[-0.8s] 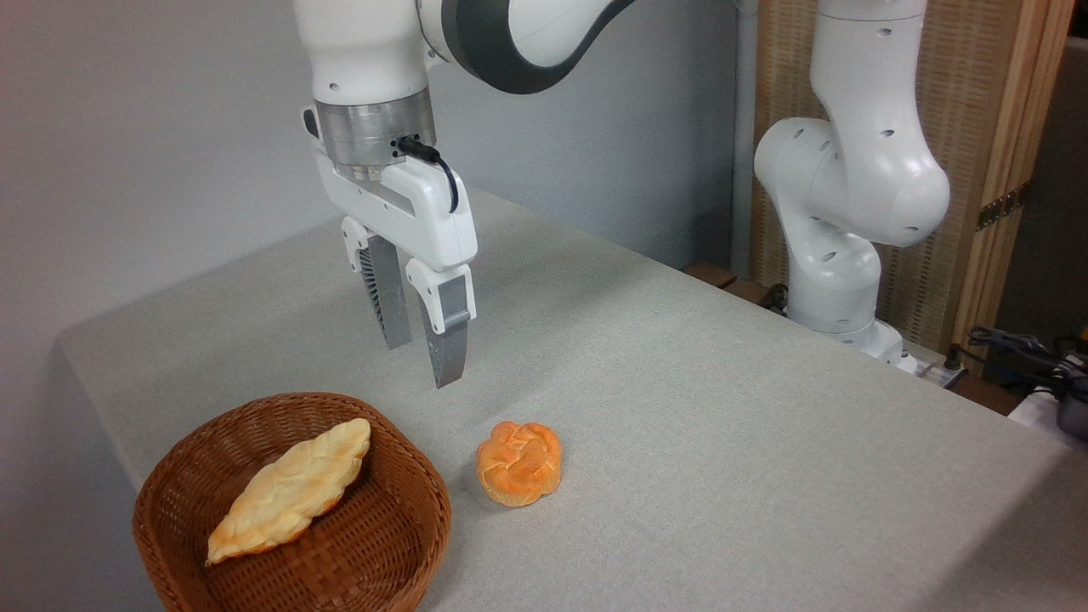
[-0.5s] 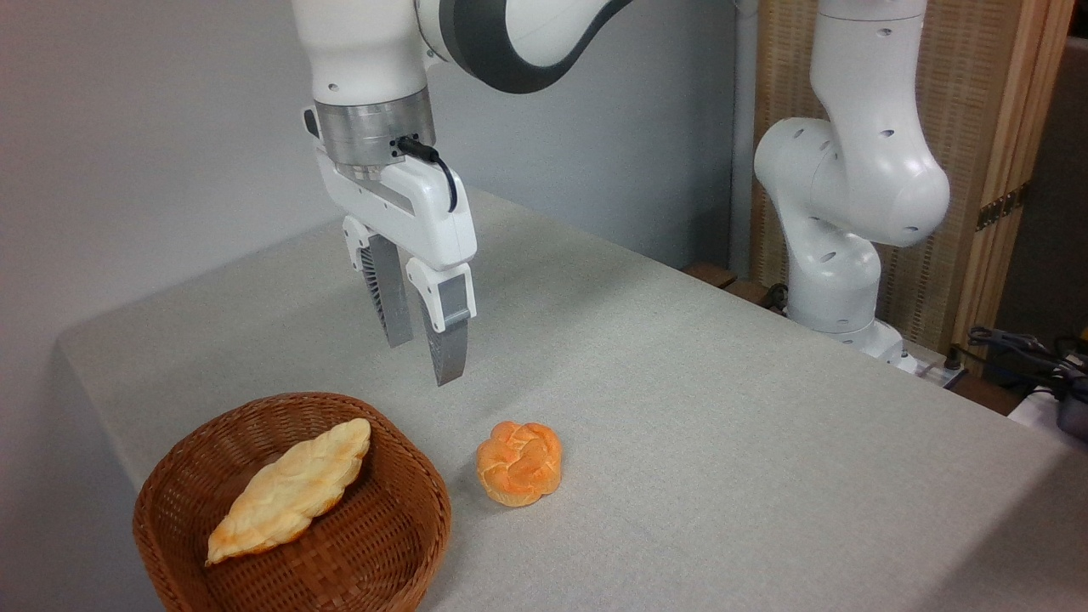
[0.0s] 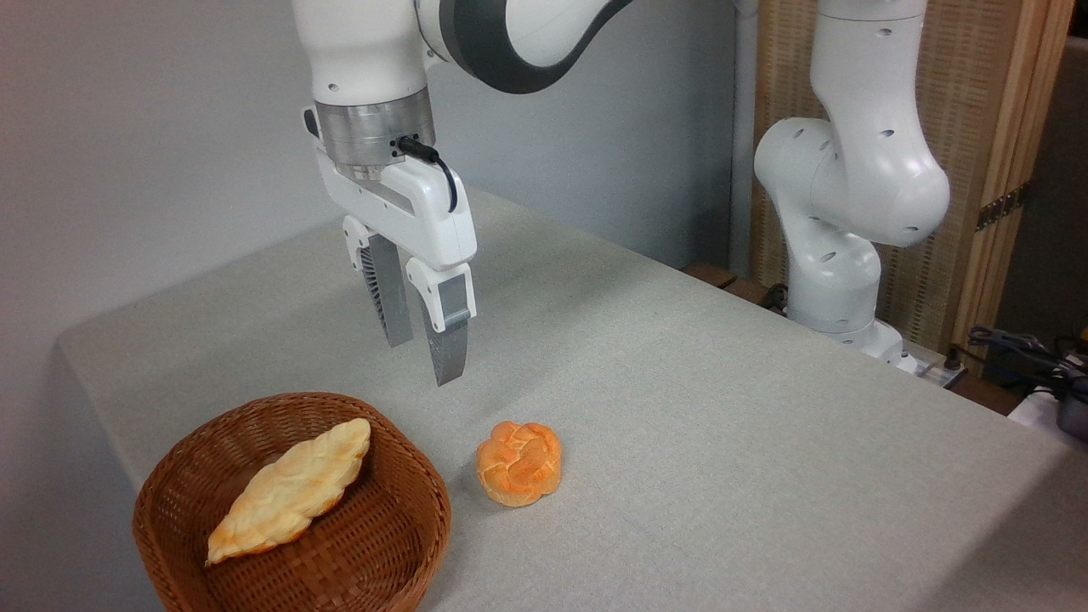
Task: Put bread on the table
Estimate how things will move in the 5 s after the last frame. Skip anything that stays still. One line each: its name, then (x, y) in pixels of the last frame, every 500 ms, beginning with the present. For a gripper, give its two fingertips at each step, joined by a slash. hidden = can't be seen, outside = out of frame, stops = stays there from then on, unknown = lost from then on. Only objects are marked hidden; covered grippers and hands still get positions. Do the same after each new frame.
robot gripper: (401, 342)/(451, 381) (401, 342)/(451, 381) (402, 342)/(452, 380) (407, 341)/(456, 378) (410, 340)/(459, 377) (410, 340)/(459, 377) (410, 340)/(459, 377) (385, 350)/(435, 389) (355, 361)/(406, 404) (324, 373)/(376, 419) (305, 408)/(356, 453)

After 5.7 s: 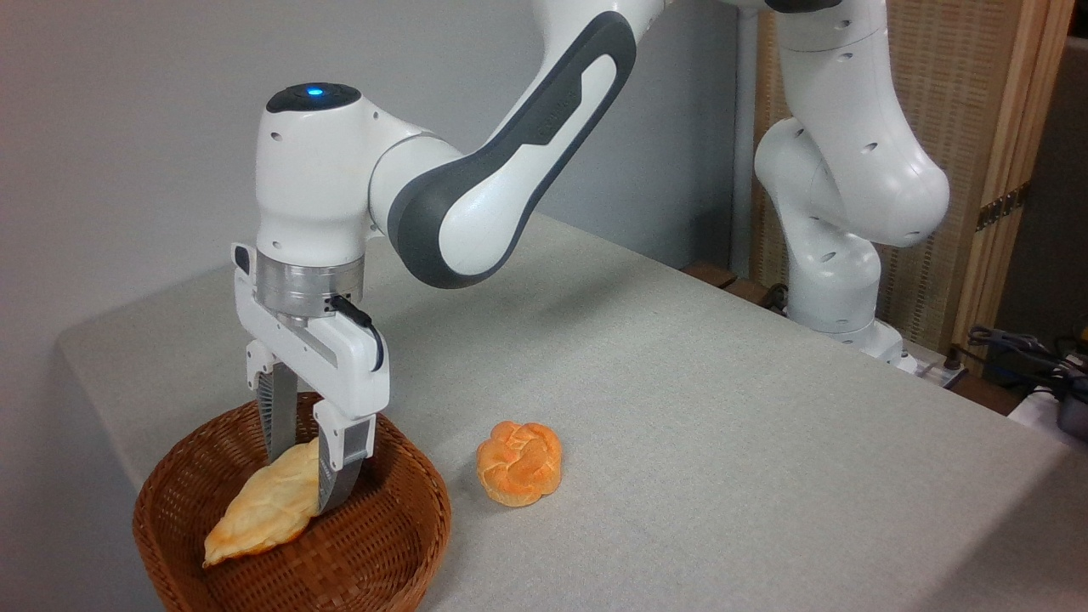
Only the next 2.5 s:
long braided bread: (286, 495) (284, 497) (283, 499) (341, 457) (414, 403) (473, 360)
robot gripper: (282, 464)/(330, 508) (283, 463)/(322, 504) (284, 463)/(314, 499) (341, 422)/(370, 454) (412, 371)/(441, 399) (469, 330)/(498, 355)

